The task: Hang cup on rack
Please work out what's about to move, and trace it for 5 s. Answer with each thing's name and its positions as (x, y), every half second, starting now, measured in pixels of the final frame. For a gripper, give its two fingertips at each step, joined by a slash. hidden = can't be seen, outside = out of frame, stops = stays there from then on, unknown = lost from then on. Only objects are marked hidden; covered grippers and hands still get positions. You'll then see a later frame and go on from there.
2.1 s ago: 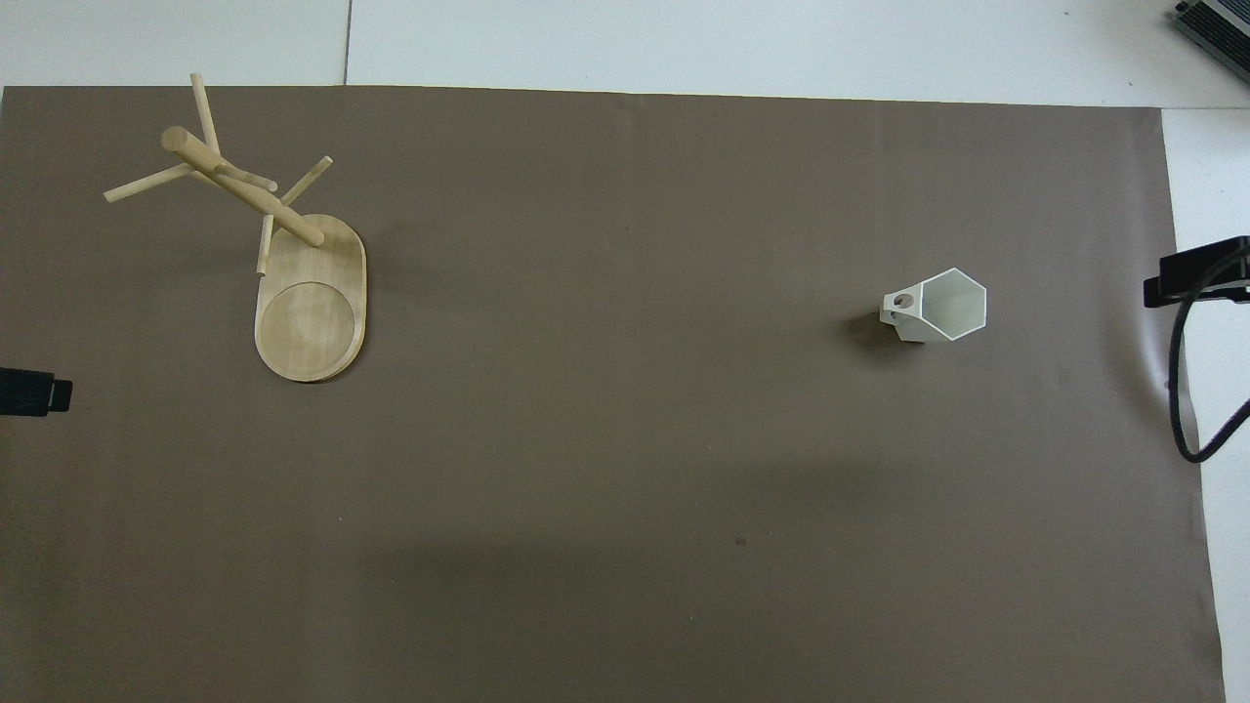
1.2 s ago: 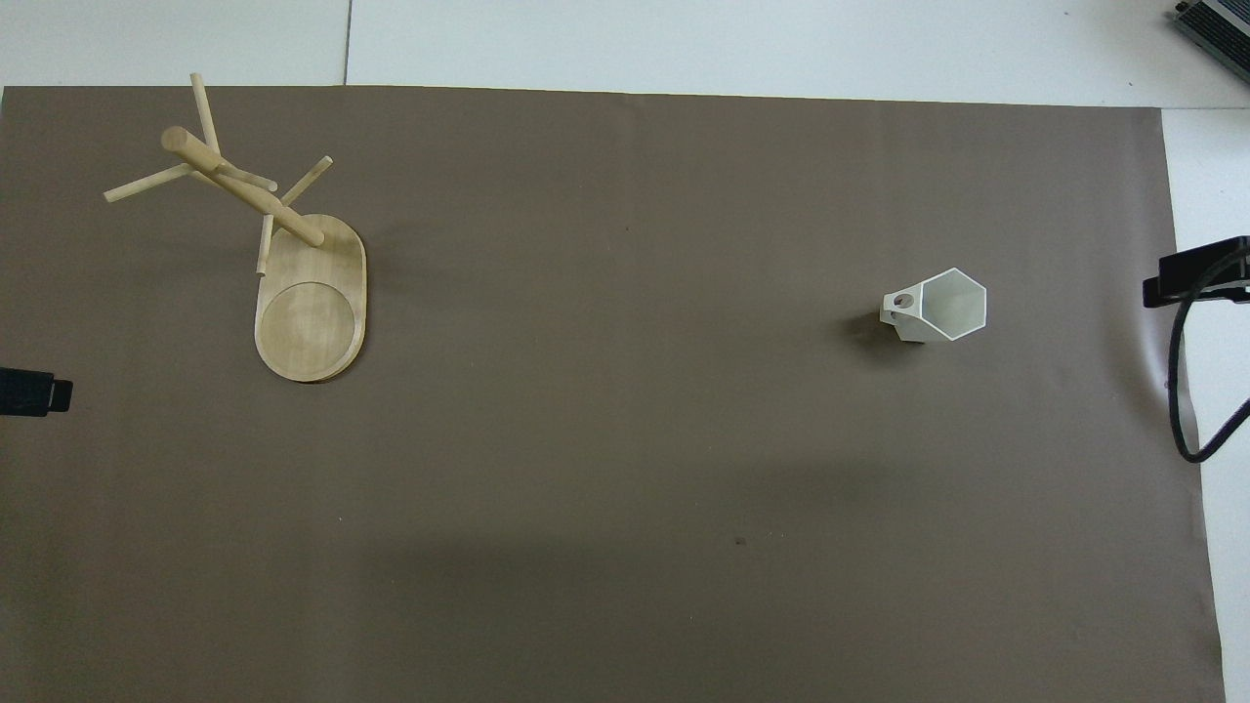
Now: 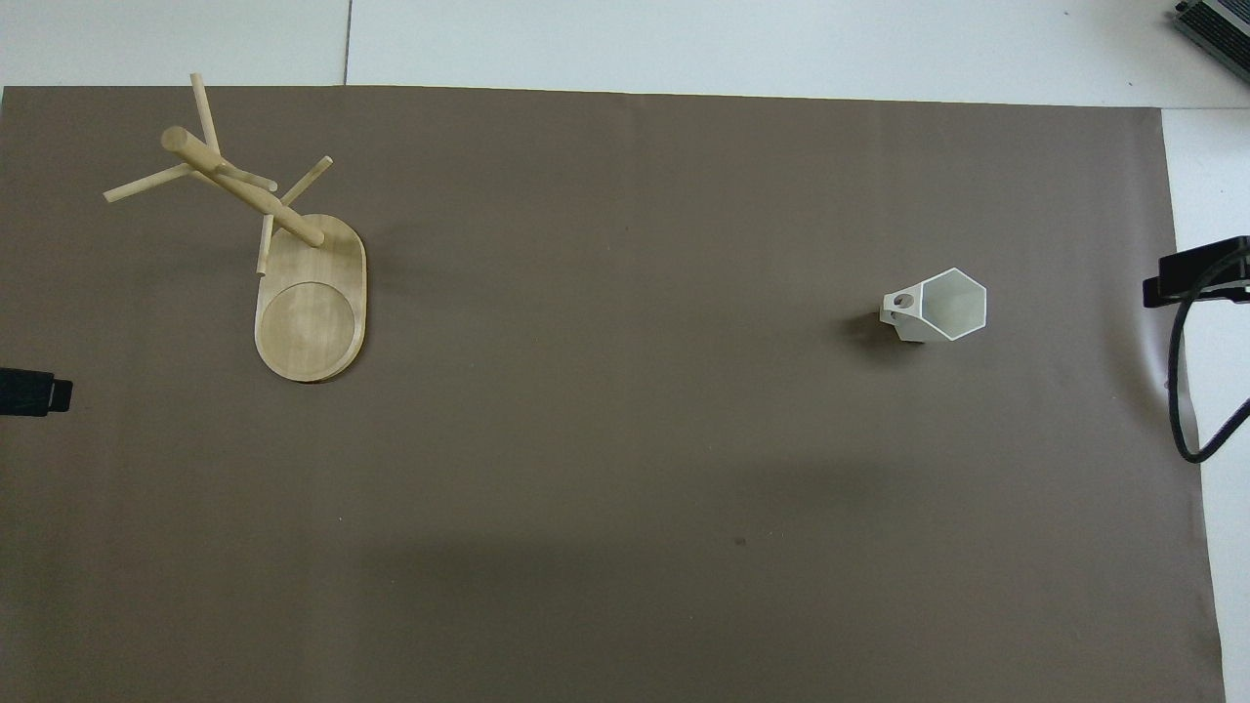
robot's right gripper: outside/(1154, 294) outside/(1154, 294) outside/(1147, 304) (1204, 303)/(1102, 309) (1140, 295)/(1050, 301) (1059, 276)/(983, 280) (1027, 284)/(956, 285) (1017, 290)/(947, 289) (1016, 294)/(947, 290) (1012, 296)/(948, 290) (993, 296)/(954, 290)

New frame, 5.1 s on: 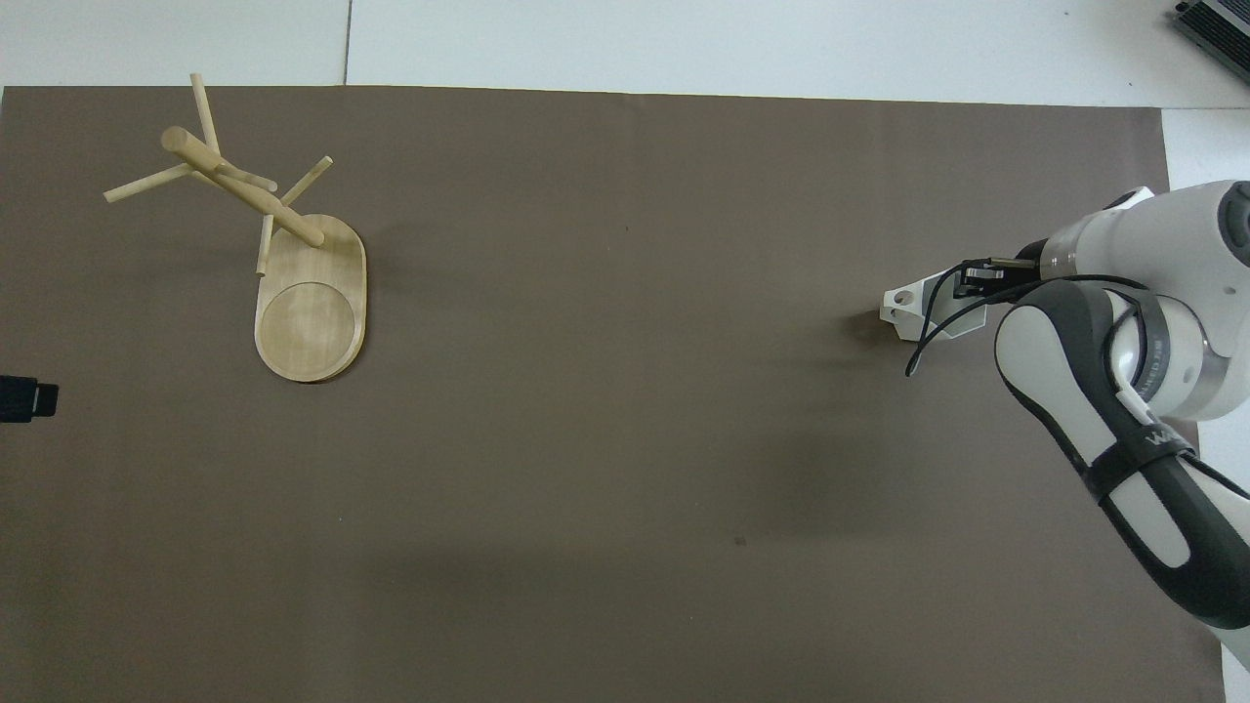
white hexagonal cup: (935, 307) (928, 303) (918, 293) (817, 247) (656, 200) (477, 194) (398, 216) (391, 225) (386, 236) (380, 252) (383, 254)
robot's left gripper: (35, 399)/outside (50, 402)/outside (82, 385)/outside (95, 393)/outside (125, 417)/(13, 457) (219, 394)/(155, 494) (157, 329)/(146, 452) (198, 249)/(215, 366) (259, 242)/(277, 353) (284, 216)/(306, 319) (310, 211)/(330, 315)
robot's right gripper: (988, 295)/(955, 290) (972, 291)/(954, 288) (961, 289)/(953, 288) (928, 259)/(920, 258) (720, 189)/(711, 189) (541, 192)/(531, 191) (477, 222)/(467, 220) (475, 226)/(465, 224) (473, 232)/(462, 231) (461, 251)/(451, 251) (466, 251)/(456, 250)

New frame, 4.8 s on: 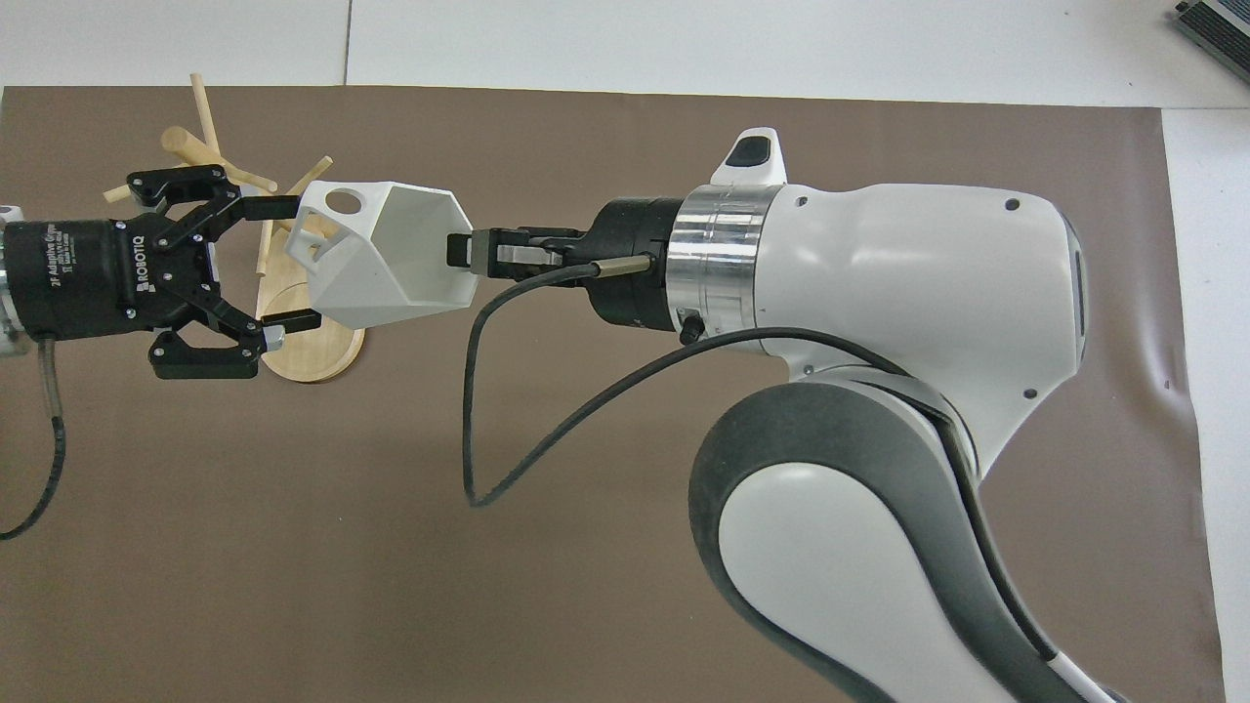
white hexagonal cup: (383, 254) (383, 256) (383, 262) (385, 265) (381, 266) (377, 267) (368, 264) (363, 271) (350, 238) stops
robot's left gripper: (296, 208)/(317, 311) (335, 218)/(353, 324) (363, 221)/(376, 333) (366, 233)/(377, 341) (373, 238)/(381, 342) (383, 257)/(387, 340) (377, 252)/(380, 337) (363, 265)/(367, 344) (334, 262)/(364, 312) (321, 287)/(361, 320) (330, 280)/(374, 309)
robot's right gripper: (466, 251)/(456, 250) (465, 252)/(455, 252) (464, 260)/(453, 259) (466, 262)/(456, 262) (462, 265)/(451, 265) (461, 262)/(451, 261) (478, 263)/(435, 262) (545, 241)/(460, 232) (797, 225)/(713, 230) (1077, 257)/(975, 274) (1206, 280)/(1102, 288)

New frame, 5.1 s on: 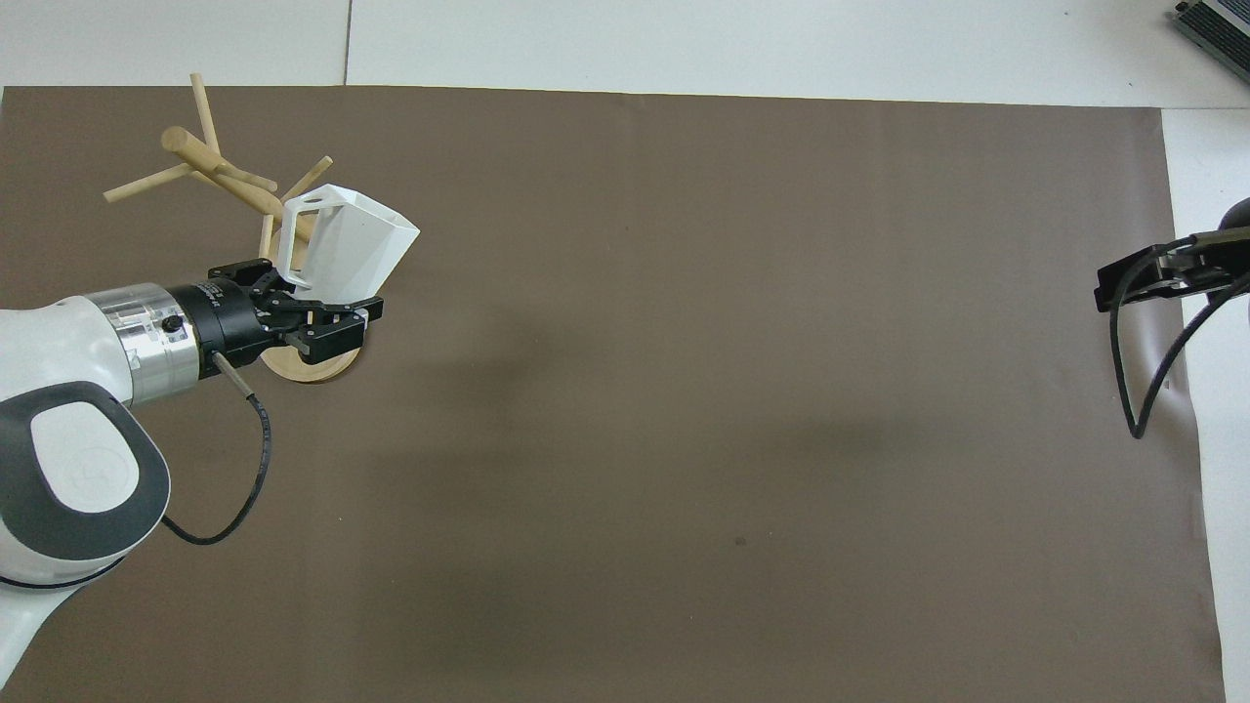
white hexagonal cup: (348, 244) (335, 228) (330, 219) (322, 210) (318, 200) (314, 192) (309, 189) (302, 189) (291, 187) (283, 186) (279, 188)
robot's left gripper: (330, 276)/(376, 304) (317, 263)/(365, 281) (325, 258)/(374, 272) (313, 245)/(364, 259) (309, 236)/(360, 249) (309, 229)/(360, 241) (302, 225)/(354, 236) (293, 225)/(344, 236) (285, 224)/(336, 235) (274, 223)/(326, 232) (255, 223)/(324, 236)
robot's right gripper: (1207, 290)/(1104, 298) (1228, 300)/(1122, 306) stops

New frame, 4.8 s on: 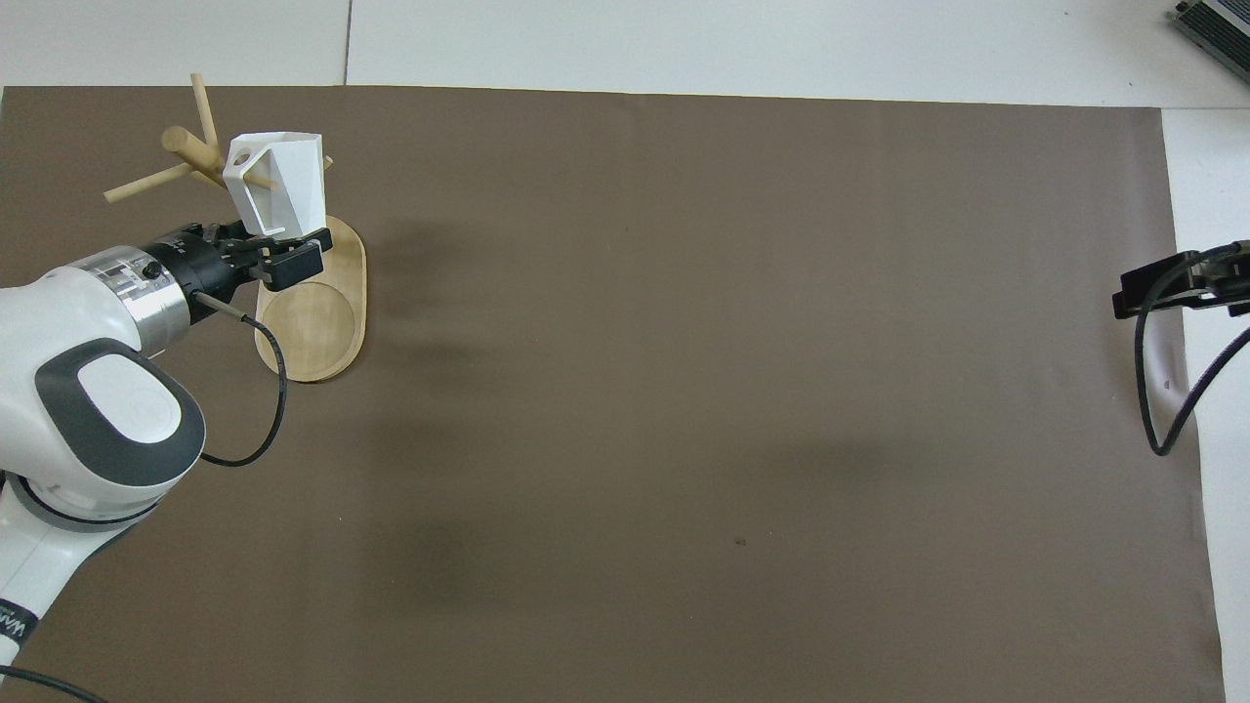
robot's left gripper: (253, 222)/(322, 234) (262, 230)/(330, 249) (228, 232)/(297, 257) (178, 247)/(252, 288) (157, 259)/(217, 335) (118, 263)/(127, 363) (75, 258)/(40, 355) (85, 280)/(11, 348) (113, 328)/(7, 358) (113, 334)/outside (101, 326)/outside

